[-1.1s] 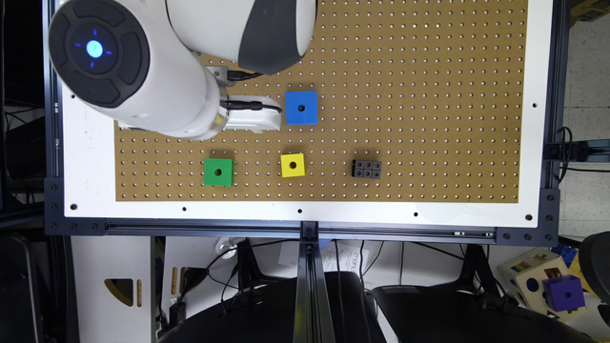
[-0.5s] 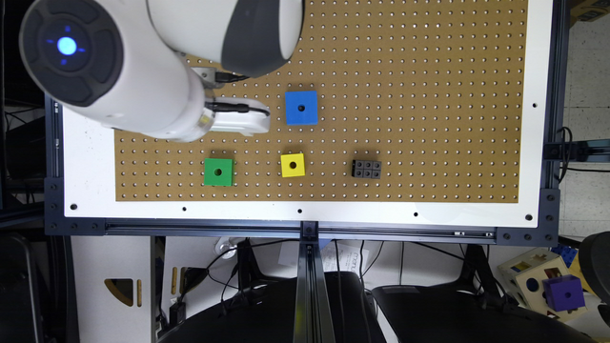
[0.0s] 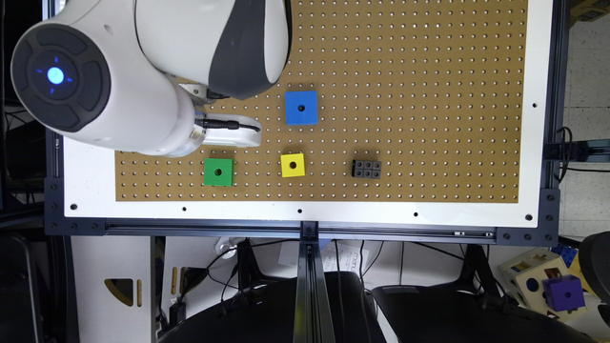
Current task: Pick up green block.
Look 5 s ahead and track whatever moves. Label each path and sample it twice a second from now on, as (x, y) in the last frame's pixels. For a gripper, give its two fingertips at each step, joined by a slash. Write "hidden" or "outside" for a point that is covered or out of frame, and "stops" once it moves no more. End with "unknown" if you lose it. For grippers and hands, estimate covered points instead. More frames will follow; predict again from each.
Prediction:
robot gripper: (185, 133)/(234, 135) (189, 143)/(235, 145) (193, 152)/(237, 154) (197, 162)/(239, 164) (199, 165)/(240, 167) (203, 169)/(241, 170) (208, 172)/(238, 173) stops

